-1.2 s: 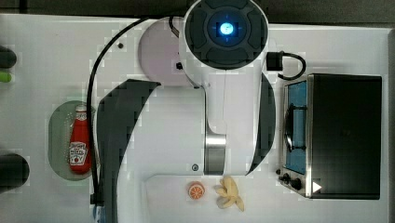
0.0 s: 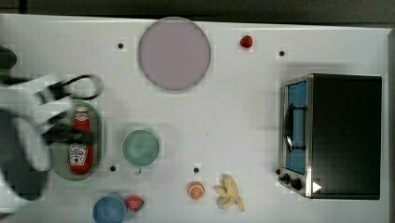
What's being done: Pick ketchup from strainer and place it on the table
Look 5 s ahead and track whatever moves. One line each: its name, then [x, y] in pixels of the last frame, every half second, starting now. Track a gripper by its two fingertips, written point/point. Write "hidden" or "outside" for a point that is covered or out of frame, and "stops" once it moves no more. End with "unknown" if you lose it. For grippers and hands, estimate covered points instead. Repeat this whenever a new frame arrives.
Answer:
red ketchup bottle: [81, 142] [81, 142] [81, 142] [81, 142] [81, 142] [79, 142] [70, 136] hidden hidden hidden hidden
gripper: [89, 137]/[50, 129] [45, 165]/[8, 166] [69, 155]/[37, 155] [90, 165]/[62, 163] [91, 160]/[64, 157] [85, 158]/[67, 156] [83, 161]/[63, 158] [51, 136]/[26, 132] [112, 94]/[87, 87] [229, 84]/[208, 74] [262, 120]/[244, 109]

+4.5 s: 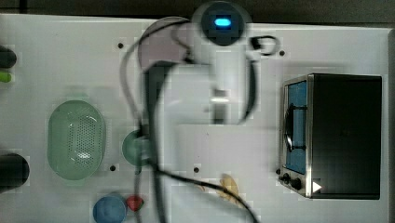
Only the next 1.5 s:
gripper: [225, 84]/[204, 73] [263, 119]/[245, 108] [228, 132]/[210, 124] [218, 126]/[194, 117]

